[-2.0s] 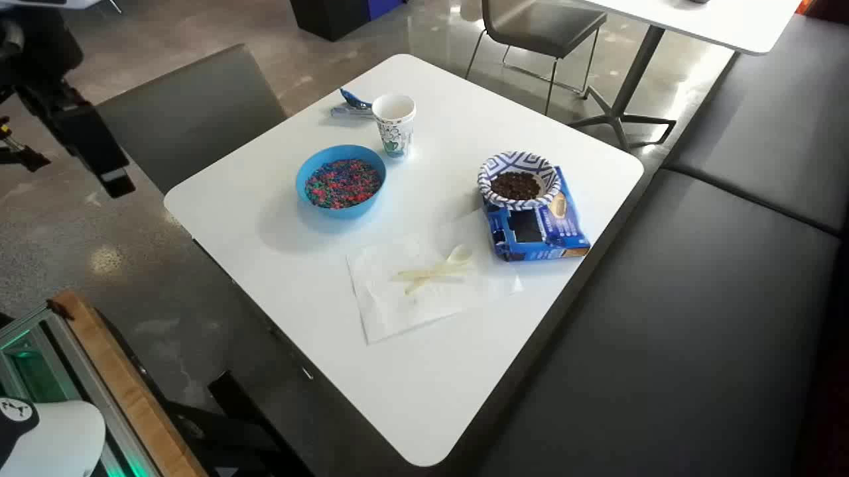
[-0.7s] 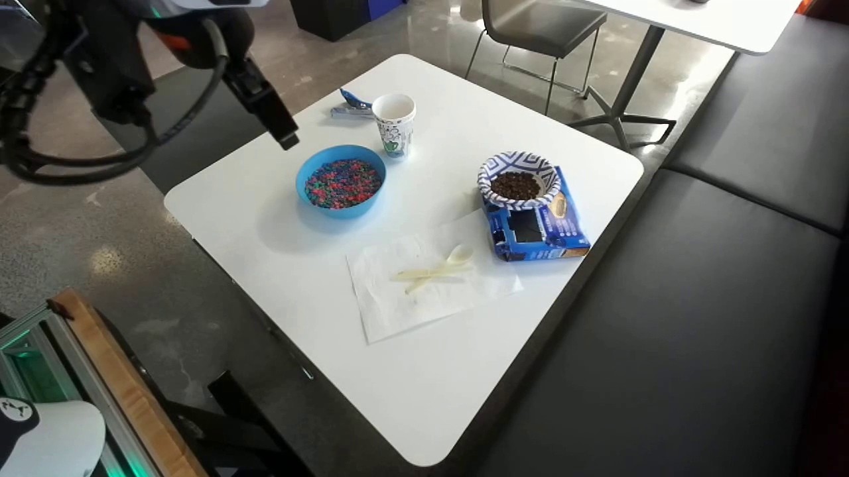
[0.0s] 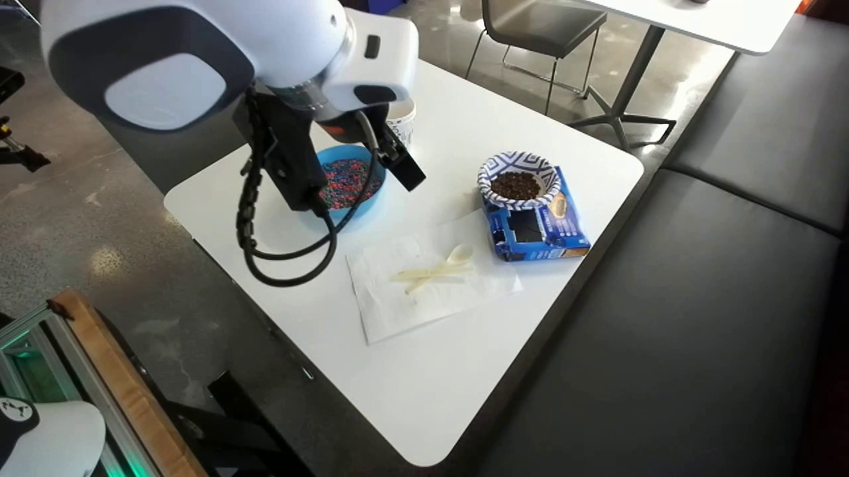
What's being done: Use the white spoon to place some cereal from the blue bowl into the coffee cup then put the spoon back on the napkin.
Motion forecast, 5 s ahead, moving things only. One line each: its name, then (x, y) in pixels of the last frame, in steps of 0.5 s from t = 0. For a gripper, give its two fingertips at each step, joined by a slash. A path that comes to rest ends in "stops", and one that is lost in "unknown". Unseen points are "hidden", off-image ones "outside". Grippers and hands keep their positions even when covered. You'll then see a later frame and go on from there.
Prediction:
cream plastic knife: (428, 274) (428, 274) (428, 274) (428, 274) (428, 274) (428, 274) (428, 274) (421, 269) (412, 263) (403, 257) (399, 254)
gripper: (416, 184)/(381, 145) (429, 259)/(409, 214) (431, 258)/(414, 212) (458, 264)/(447, 217) (465, 294)/(462, 248) (464, 286)/(463, 258) (467, 285)/(466, 257) (470, 279)/(470, 262) (475, 272)/(475, 267) (446, 251)/(445, 246) (421, 228)/(418, 224)

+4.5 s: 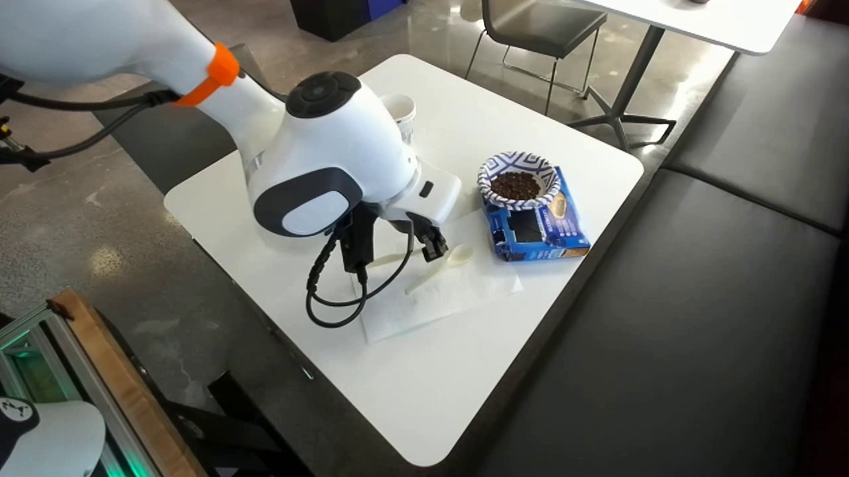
white plastic spoon: (442, 268) (442, 268) (442, 268) (442, 268) (442, 268) (442, 268) (442, 268) (442, 268) (443, 268) (435, 268) (389, 268)
gripper: (442, 249)/(440, 244) (422, 227)/(418, 223) (436, 248)/(415, 227) (446, 253)/(412, 224) (453, 280)/(420, 248) (443, 285)/(413, 254) (446, 269)/(424, 249) (451, 270)/(436, 257) (449, 267)/(443, 262) (447, 270)/(441, 265) (386, 290)/(380, 287)

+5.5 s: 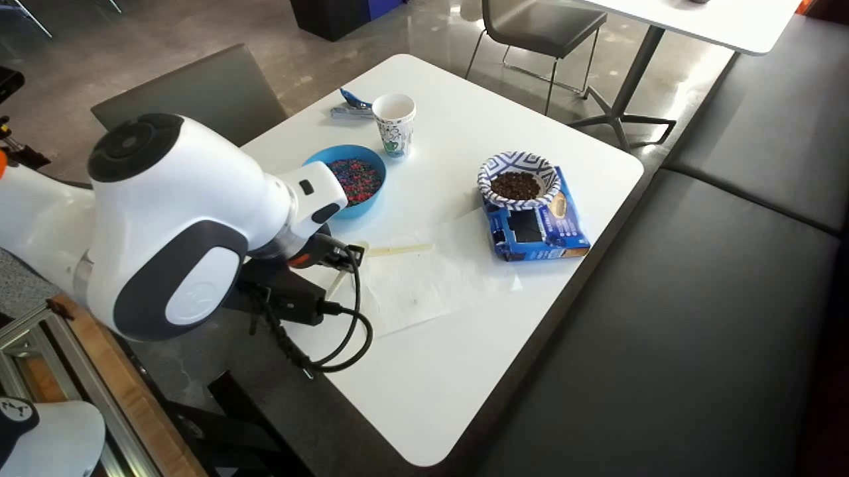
white plastic spoon: (346, 268) (346, 260) (343, 217) (319, 192) (293, 171) (299, 168) (314, 169) (339, 180) (360, 189) stops
gripper: (352, 268)/(345, 267) (352, 259)/(345, 258) (352, 215)/(345, 216) (316, 180)/(310, 183) (298, 169)/(293, 173) (302, 167)/(296, 171) (317, 167)/(312, 171) (344, 177)/(338, 181) (366, 190)/(361, 193) (368, 186)/(362, 189) (362, 185)/(356, 188)

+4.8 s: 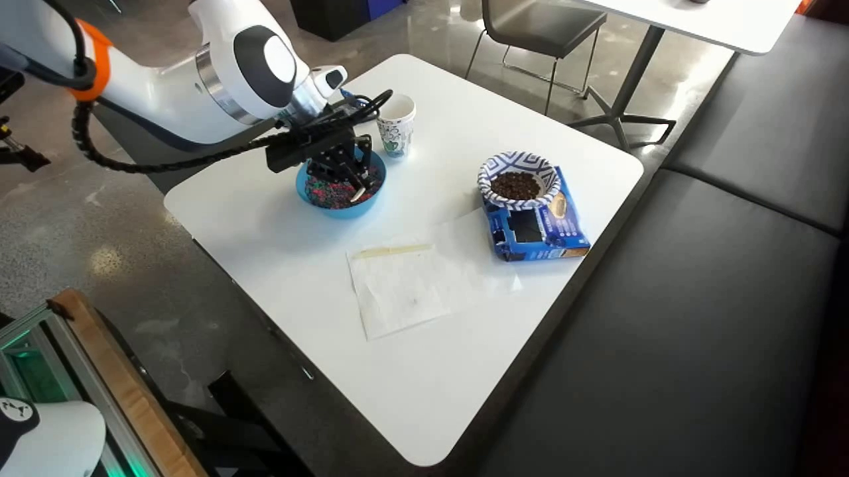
white plastic spoon: (363, 186) (360, 181) (357, 176) (355, 172) (356, 172) (350, 161) (348, 139) (353, 123) (360, 116) (367, 120) (373, 120)
gripper: (368, 186)/(362, 189) (357, 187)/(351, 188) (356, 183)/(349, 185) (361, 178)/(354, 180) (361, 181)/(354, 182) (353, 166)/(346, 168) (347, 139)/(339, 140) (354, 120)/(346, 121) (366, 108)/(359, 108) (376, 115)/(370, 115) (381, 114)/(375, 114)

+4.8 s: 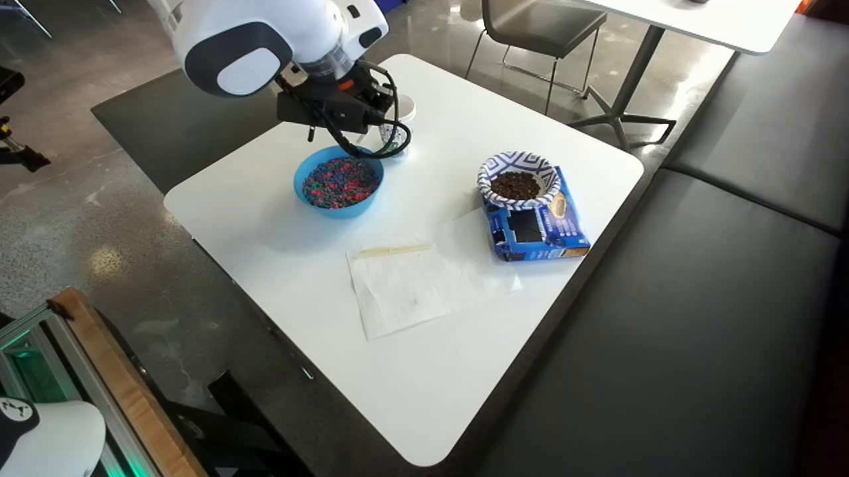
white plastic spoon: (371, 122) (375, 118) (379, 114) (382, 111) (385, 108) (388, 107) (390, 106) (390, 99) (391, 92) (391, 85) (393, 83)
gripper: (381, 116)/(375, 115) (383, 115)/(377, 114) (384, 112)/(378, 113) (381, 107)/(375, 109) (387, 107)/(381, 110) (387, 106)/(382, 110) (391, 103)/(386, 108) (398, 90)/(394, 96) (395, 83)/(392, 90) (396, 75)/(394, 82) (395, 84)/(393, 91)

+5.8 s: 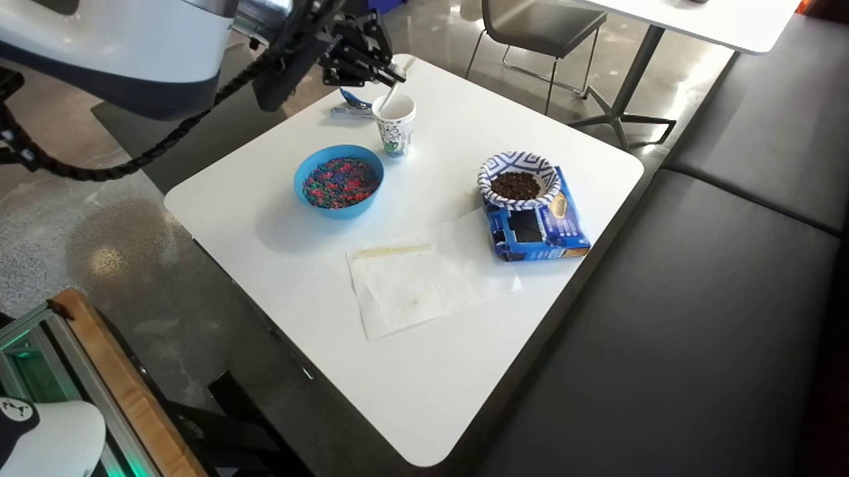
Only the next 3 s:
white plastic spoon: (397, 81) (387, 146) (387, 150) (402, 170) (437, 212) (457, 264) hidden
gripper: (402, 78)/(396, 83) (394, 143)/(387, 145) (394, 137)/(386, 140) (404, 152)/(397, 154) (438, 209)/(430, 208) (465, 264)/(458, 262) (454, 288)/(448, 286)

